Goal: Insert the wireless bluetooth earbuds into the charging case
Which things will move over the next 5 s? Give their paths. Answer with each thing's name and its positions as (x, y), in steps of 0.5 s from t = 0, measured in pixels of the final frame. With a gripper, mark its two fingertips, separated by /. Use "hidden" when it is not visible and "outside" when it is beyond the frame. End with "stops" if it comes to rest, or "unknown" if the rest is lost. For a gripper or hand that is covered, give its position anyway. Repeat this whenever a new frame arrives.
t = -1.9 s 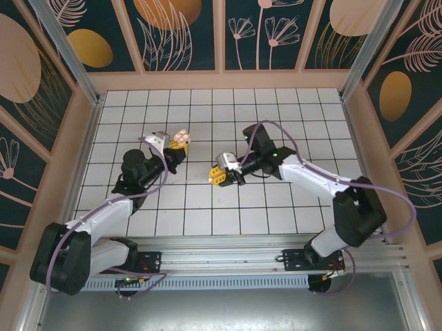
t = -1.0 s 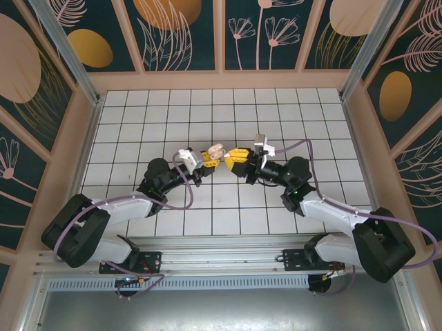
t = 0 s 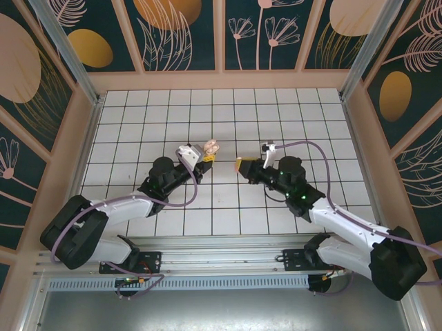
robot's left gripper: (210, 152)/(213, 155) (209, 154)/(211, 157) (209, 155)/(211, 158) (208, 155)/(210, 158) (208, 155)/(210, 158) (208, 156)/(210, 158) (208, 156)/(210, 158) (208, 155)/(210, 158) (215, 159)/(217, 162) (221, 163)/(223, 166) (222, 163)/(224, 165)
robot's right gripper: (238, 161)/(240, 160) (256, 189)/(260, 190) (258, 197)/(262, 198) (254, 189)/(262, 191) (258, 191)/(266, 191) (256, 194)/(263, 194) (256, 195)/(263, 196) (256, 190)/(260, 191) (243, 155)/(246, 155) (223, 147)/(226, 145) (219, 154)/(222, 151)

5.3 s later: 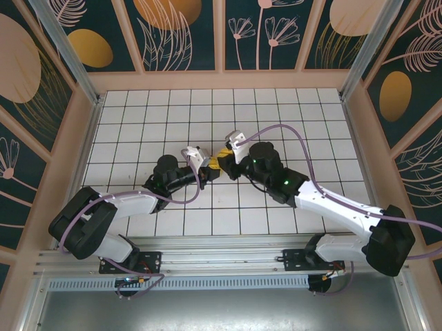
robot's right gripper: (218, 155)/(221, 153) (215, 155)/(218, 153) (217, 155)/(220, 153) (213, 160)/(217, 157) (212, 162)/(221, 154) (217, 157)/(231, 147) (222, 160)/(238, 154) (218, 159)/(236, 152) (218, 156)/(235, 151) (219, 155)/(234, 152) (222, 155)/(237, 152)

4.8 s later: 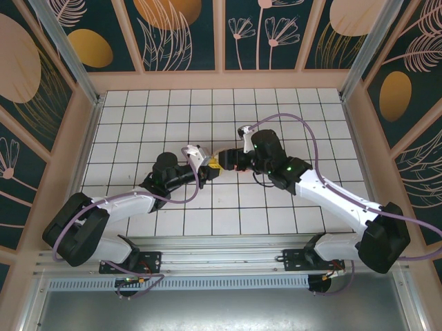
robot's right gripper: (220, 155)/(235, 153) (221, 153)/(239, 150) (215, 152)/(232, 149) (215, 157)/(231, 153) (216, 156)/(230, 153) (219, 153)/(233, 150) (219, 153)/(233, 151) (222, 152)/(231, 150) (216, 156)/(222, 154) stops

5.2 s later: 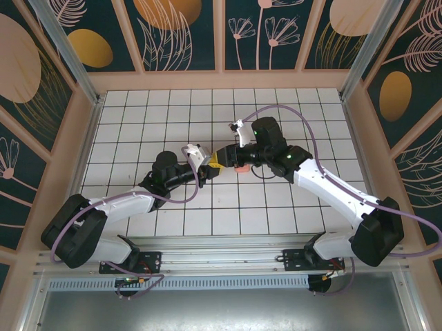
robot's left gripper: (222, 160)/(223, 164) (223, 163)/(224, 166) (224, 166)/(226, 169) (225, 164)/(227, 168) (226, 165)/(227, 168) (227, 165)/(228, 169) (228, 168)/(229, 172) (229, 173)/(229, 177) (229, 170)/(230, 174) (227, 164)/(228, 167) (222, 158)/(224, 161)
robot's right gripper: (215, 156)/(221, 154) (218, 160)/(222, 158) (220, 165)/(224, 162) (227, 156)/(232, 152) (224, 157)/(228, 154) (221, 160)/(224, 157) (221, 164)/(223, 161) (223, 170)/(225, 166) (224, 171)/(227, 163) (227, 155)/(233, 148) (230, 148)/(238, 147)

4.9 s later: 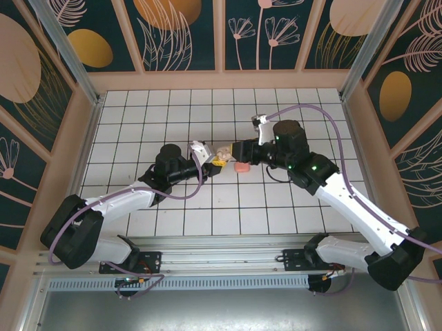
robot's right gripper: (231, 147)/(239, 145) (218, 151)/(227, 152) (217, 153)/(224, 152) (218, 152)/(224, 152) (218, 155)/(224, 154) stops

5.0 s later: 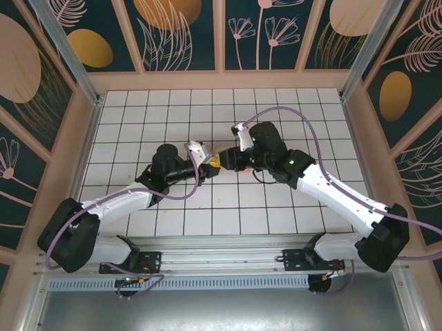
robot's left gripper: (223, 160)/(224, 164) (222, 161)/(224, 165) (222, 163)/(223, 166) (223, 161)/(224, 164) (222, 159)/(224, 162) (224, 159)/(225, 163) (225, 161)/(226, 165) (225, 163)/(226, 167) (226, 164)/(227, 168) (228, 168)/(229, 172) (228, 168)/(229, 172)

